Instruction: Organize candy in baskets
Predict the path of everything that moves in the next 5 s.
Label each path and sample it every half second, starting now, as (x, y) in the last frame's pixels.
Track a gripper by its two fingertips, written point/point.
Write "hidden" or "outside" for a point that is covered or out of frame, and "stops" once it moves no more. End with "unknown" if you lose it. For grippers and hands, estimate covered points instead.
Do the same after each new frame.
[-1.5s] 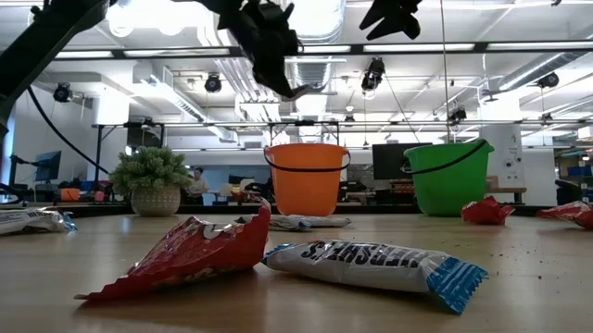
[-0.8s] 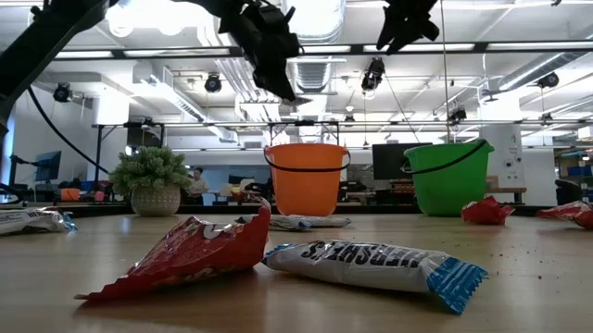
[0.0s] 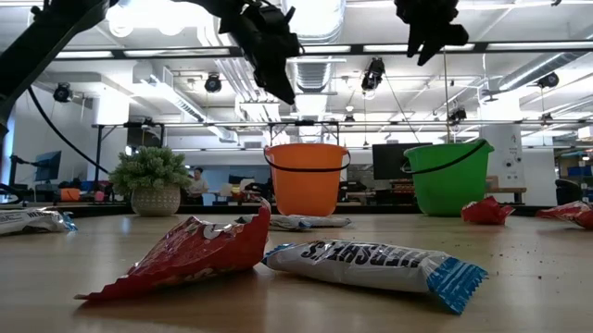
small red candy packet: (485, 212) (485, 212) (485, 212) (485, 212) (485, 212) (485, 212) (485, 212) (486, 212) (486, 212) (485, 210) (459, 162)
robot's left gripper: (293, 101)/(293, 96) (292, 101)/(292, 96) (288, 102)/(288, 97) (287, 102)/(287, 97) (281, 89)/(282, 82) (279, 84)/(280, 77) (279, 84)/(280, 77) (278, 84)/(279, 77) (277, 85)/(279, 78) (277, 85)/(279, 78) (270, 87)/(271, 80)
robot's right gripper: (409, 59)/(417, 67) (424, 63)/(433, 71) (465, 108)/(475, 112) (490, 122)/(485, 128) (492, 161)/(478, 166) (479, 181)/(465, 184) (474, 185)/(461, 188) (485, 195)/(472, 197) (491, 208)/(478, 210) (484, 209)/(484, 209) (464, 162)/(464, 162)

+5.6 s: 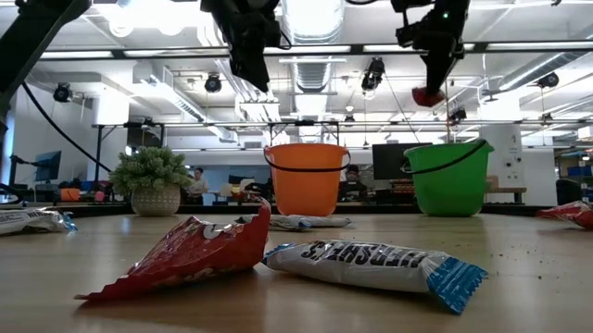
white and blue Hershey's bar: (274, 223) (274, 223) (274, 223) (274, 223) (274, 223) (274, 223) (274, 223) (274, 223) (275, 221) (274, 222) (255, 217)
robot's left gripper: (266, 88)/(267, 81) (266, 89)/(267, 81) (265, 89)/(267, 80) (262, 90)/(262, 76) (273, 94)/(271, 79) (281, 125)/(279, 110) (270, 156)/(264, 143) (267, 180)/(260, 170) (270, 216)/(263, 210) (266, 234)/(262, 233) (247, 232)/(247, 232)
robot's right gripper: (430, 97)/(430, 97) (444, 103)/(446, 103) (437, 111)/(441, 109) (437, 110)/(440, 109) (442, 110)/(445, 109) (450, 89)/(454, 89) (457, 76)/(463, 76) (457, 76)/(463, 76) (457, 76)/(463, 76) (465, 76)/(470, 77) (467, 72)/(472, 73)

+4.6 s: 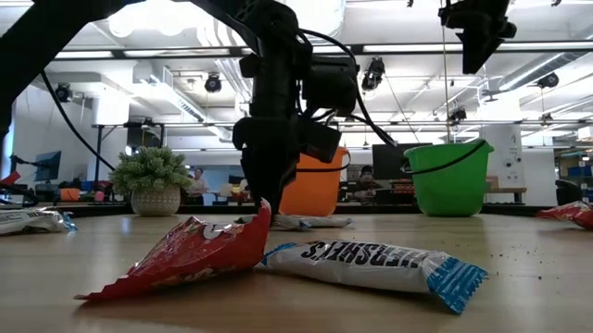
white and blue Hershey's bar: (273, 223) (250, 216) (283, 163) (309, 105) (296, 112) (296, 115) (299, 118) (304, 118) hidden hidden hidden
robot's left gripper: (265, 234)/(262, 233) (239, 230)/(238, 229) (274, 165)/(273, 165) (301, 108)/(301, 108) (289, 113)/(289, 113) (275, 126)/(275, 126) (284, 127)/(284, 127) (301, 122)/(301, 121) (298, 121)/(299, 116) (269, 111)/(271, 103) (263, 74)/(267, 61)
robot's right gripper: (465, 76)/(470, 76) (467, 72)/(472, 72) (466, 72)/(470, 73) (453, 58)/(456, 63) (448, 57)/(450, 62) (430, 52)/(434, 57) (423, 49)/(429, 55) (422, 49)/(428, 55) (424, 52)/(431, 56) (418, 61)/(424, 66) (422, 67)/(428, 72)

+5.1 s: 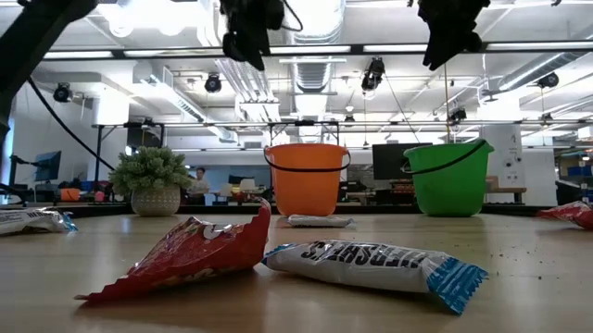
robot's left gripper: (262, 67)/(266, 54) (246, 11)/outside outside (137, 18)/outside outside outside outside outside outside stops
robot's right gripper: (424, 68)/(429, 72) (429, 69)/(434, 74) (431, 70)/(436, 74) (431, 69)/(436, 74) (435, 68)/(441, 74) (443, 52)/(448, 61) (446, 37)/(451, 47) (447, 27)/(451, 39) (448, 21)/(452, 33) (450, 14)/(453, 27) (452, 6)/(454, 20)

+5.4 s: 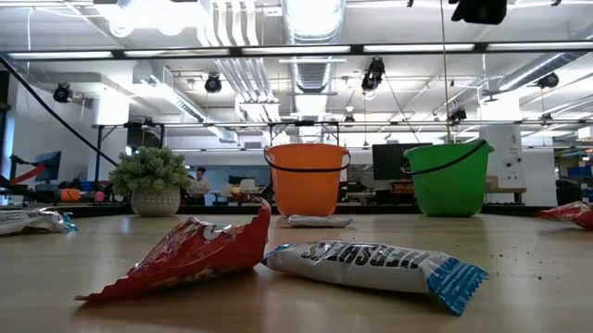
white and blue Hershey's bar: hidden hidden (24, 8) hidden hidden hidden (292, 16) (302, 23) (309, 28) stops
robot's left gripper: outside outside outside outside outside outside (271, 41)/(271, 41) (290, 46)/(290, 46) (302, 39)/(302, 39) (306, 36)/(306, 36) (307, 36)/(307, 36)
robot's right gripper: (450, 3)/(452, 18) outside/(439, 10) outside outside outside outside/(401, 6) (348, 5)/(350, 17) (340, 19)/(344, 29) (319, 19)/(323, 29) (311, 16)/(314, 26) (310, 27)/(315, 36)

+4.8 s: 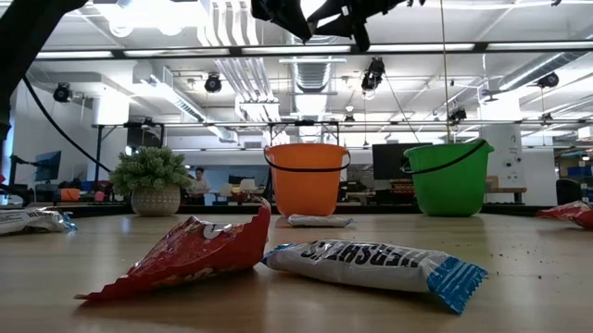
white and blue Hershey's bar: (310, 27) (310, 28) (310, 27) (313, 46) (315, 66) (318, 85) (313, 101) hidden hidden hidden hidden
robot's left gripper: (307, 35)/(307, 35) (306, 37)/(306, 37) (306, 38)/(308, 36) (294, 43)/(300, 42) (258, 69)/(261, 70) (248, 79)/(251, 79) (241, 82)/(244, 83) (231, 85)/(234, 84) (227, 85)/(230, 85) (217, 80)/(220, 84) (214, 78)/(217, 82)
robot's right gripper: (309, 25)/(314, 35) (310, 34)/(310, 35) (310, 31)/(310, 31) (322, 47)/(322, 47) (325, 62)/(325, 62) (314, 85)/(314, 86) (309, 92)/(312, 98) (308, 82)/(314, 93) (334, 21)/(337, 34) outside (363, 3)/(365, 13)

